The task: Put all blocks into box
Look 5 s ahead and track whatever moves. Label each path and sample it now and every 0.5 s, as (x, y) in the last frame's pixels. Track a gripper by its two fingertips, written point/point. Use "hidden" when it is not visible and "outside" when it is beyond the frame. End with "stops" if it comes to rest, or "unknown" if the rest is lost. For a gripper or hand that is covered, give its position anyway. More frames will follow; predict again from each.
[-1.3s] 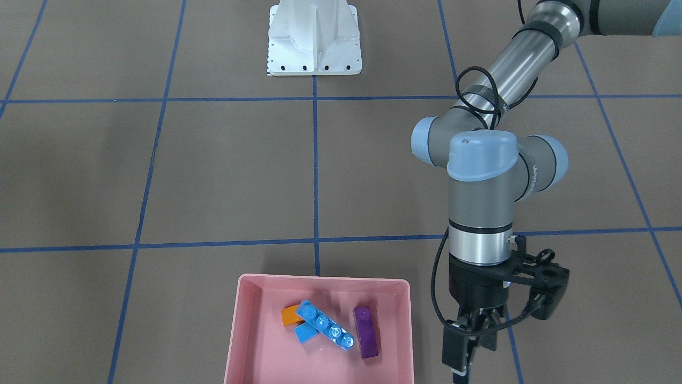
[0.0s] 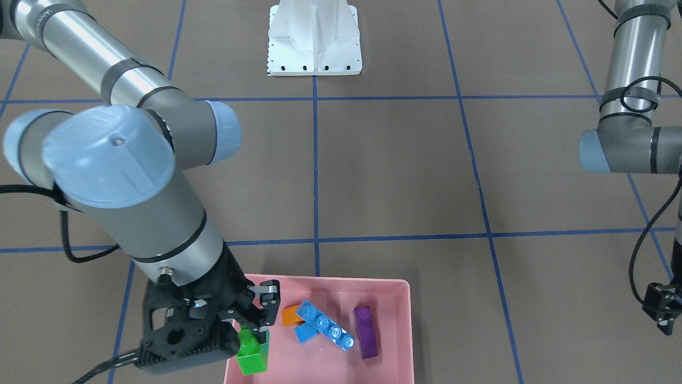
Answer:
green block: (253, 352) (299, 337) (346, 322) (356, 319) stops
robot's left gripper: outside/(666, 331) outside outside outside outside outside outside outside outside outside outside
robot's right gripper: (258, 339)/(235, 344) (320, 329)/(300, 333) (355, 309)/(311, 315) (339, 292)/(282, 303) (241, 273)/(173, 288) (65, 254)/outside outside outside outside outside outside

